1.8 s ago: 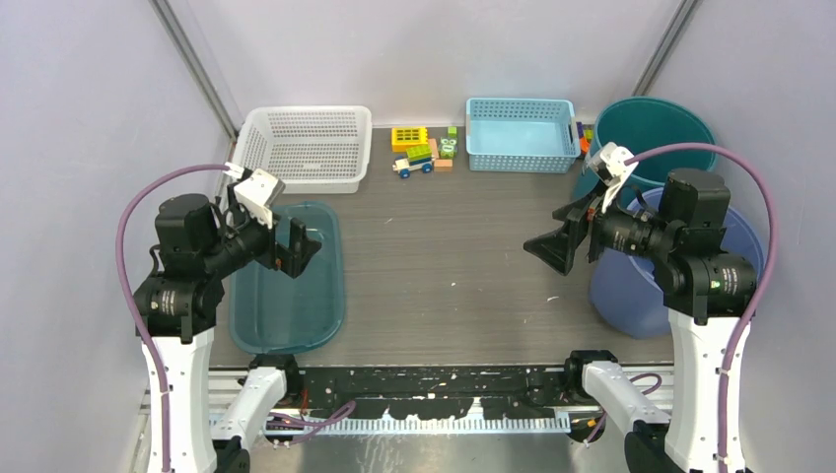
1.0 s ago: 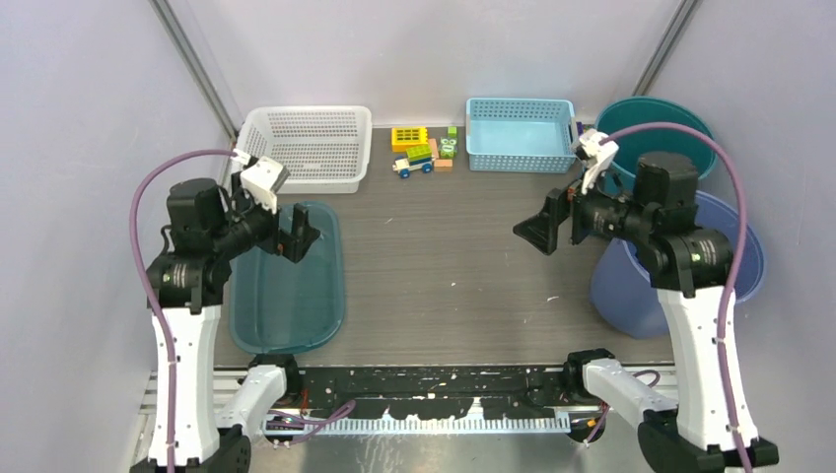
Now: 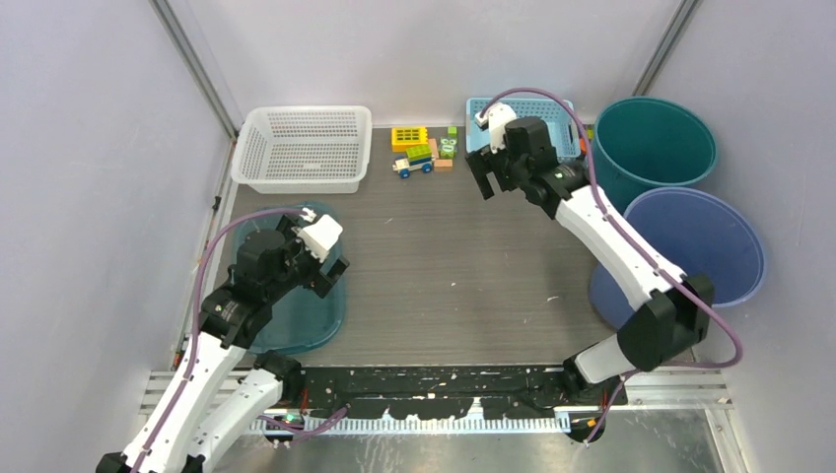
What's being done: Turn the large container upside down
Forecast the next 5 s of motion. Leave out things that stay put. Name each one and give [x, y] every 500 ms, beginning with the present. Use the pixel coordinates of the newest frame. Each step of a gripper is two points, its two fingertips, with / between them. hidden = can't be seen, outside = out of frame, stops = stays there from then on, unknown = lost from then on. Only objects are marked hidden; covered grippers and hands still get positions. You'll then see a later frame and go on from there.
light blue perforated basket: [521, 135] [521, 135] [521, 135] [521, 135] [521, 135] [521, 135] [518, 136] [517, 142] [520, 149] [519, 157] [514, 162]
robot's right gripper: [483, 180]/[519, 160] [469, 168]/[499, 145] [478, 177]/[500, 149] [483, 176]/[501, 148] [483, 177]/[497, 149] [484, 179]/[494, 153] [487, 180]/[494, 158] [492, 183]/[497, 166] [499, 179]/[502, 170] [492, 187]/[496, 178] [484, 180]/[487, 174]

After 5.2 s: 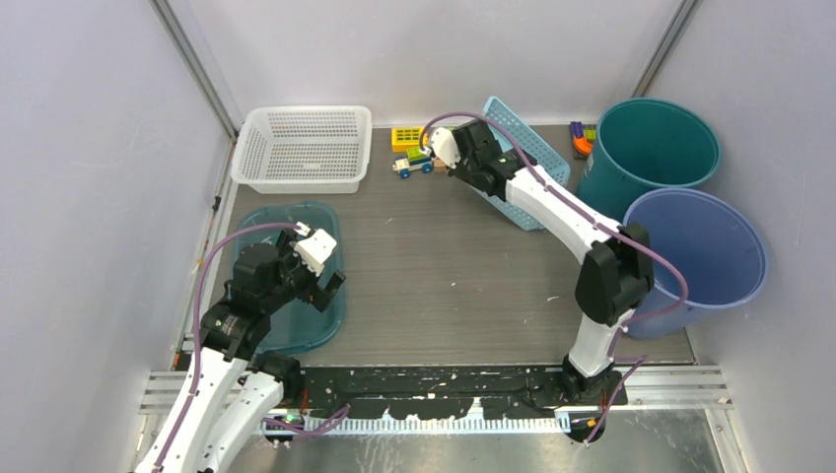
light blue perforated basket: [513, 163] [493, 185] [490, 189] [490, 191] [489, 192] [481, 202] [453, 221] [449, 250] stops
robot's left gripper: [309, 251]/[341, 279] [309, 251]/[341, 279] [309, 251]/[340, 279] [308, 251]/[340, 279] [308, 251]/[340, 279] [309, 251]/[341, 279] [309, 251]/[340, 279] [310, 250]/[341, 278] [311, 235]/[344, 254] [309, 240]/[339, 257] [303, 246]/[332, 266]
robot's right gripper: [480, 175]/[484, 169] [466, 229]/[469, 219] [466, 241]/[473, 209] [479, 232]/[487, 200] [485, 235]/[488, 223] [486, 246]/[487, 244] [457, 269]/[457, 267] [454, 296]/[456, 278] [469, 270]/[482, 233] [496, 253]/[519, 218] [499, 254]/[524, 219]

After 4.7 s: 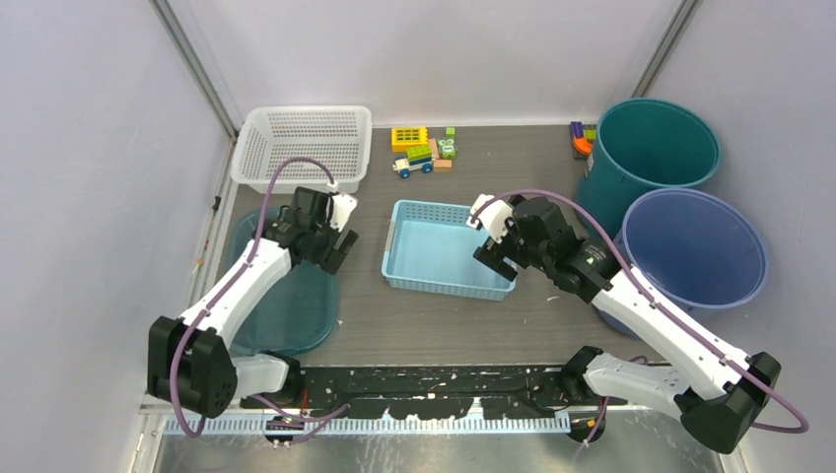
light blue perforated basket: [449, 250] [449, 250] [449, 250] [449, 250] [449, 250] [449, 250] [445, 250] [441, 250] [441, 250] [438, 249] [428, 248]
teal translucent tray: [283, 278] [282, 279] [281, 280] [273, 280] stops
robot's left gripper: [306, 244]/[335, 262] [305, 249]/[334, 270] [312, 249]/[342, 269] [299, 254]/[329, 273] [309, 234]/[342, 257] [322, 245]/[350, 275] stops
robot's right gripper: [497, 256]/[521, 220] [500, 254]/[524, 218] [502, 252]/[527, 217] [529, 265]/[549, 227] [540, 277]/[552, 239] [529, 277]/[533, 241] [502, 294]/[502, 262] [474, 312]/[470, 283] [511, 283]/[504, 255] [507, 275]/[501, 257] [493, 269]/[489, 251]

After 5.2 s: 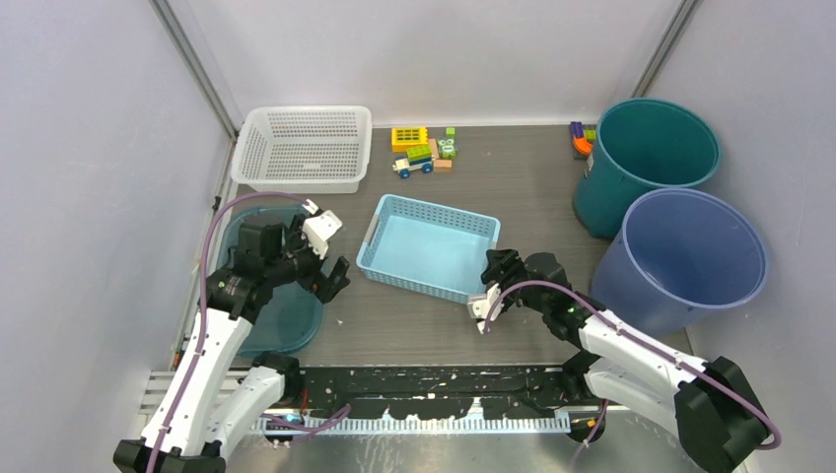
light blue perforated basket: [428, 248] [424, 245] [419, 234] [423, 229] [431, 232] [429, 237] [423, 242] [418, 249] [416, 260] [418, 244] [425, 237]
robot's right gripper: [491, 272]/[486, 252] [481, 267]/[478, 256] [471, 256]/[469, 247] [469, 251]/[468, 247] [476, 259]/[476, 254] [471, 246]/[473, 240] [472, 256]/[473, 249] [469, 257]/[470, 250] [465, 251]/[468, 245] [473, 236]/[476, 233] [480, 229]/[483, 228]

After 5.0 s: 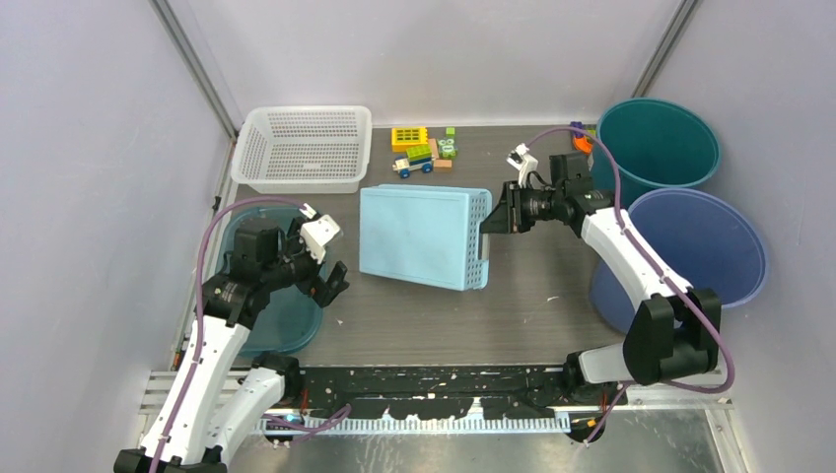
light blue perforated basket: [426, 236] [429, 238] [431, 239] [432, 242] [435, 244] [443, 246] [448, 243] [434, 250] stops
robot's right gripper: [480, 229]/[483, 228] [485, 230]/[489, 231] [489, 234]/[493, 236] [489, 239]/[494, 240] [491, 240]/[495, 242] [496, 240]/[502, 242] [500, 234]/[513, 236] [497, 222]/[510, 224] [463, 225]/[490, 205] [431, 273]/[441, 236] [436, 289]/[439, 252]

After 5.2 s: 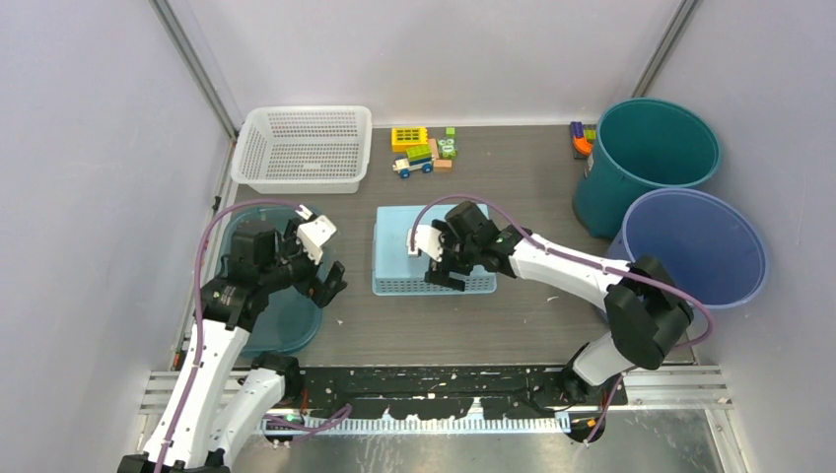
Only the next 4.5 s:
light blue perforated basket: [434, 250] [476, 228] [501, 209] [513, 195] [517, 185] [519, 174] [520, 167] [520, 161] [520, 154] [519, 150]
robot's right gripper: [444, 279]/[449, 245] [486, 259]/[498, 228] [512, 237]/[525, 208] [520, 223]/[535, 196] [525, 213]/[537, 186] [529, 203]/[537, 174] [535, 195]/[539, 165] [537, 192]/[537, 162] [535, 184]/[534, 153] [534, 180]/[534, 149]

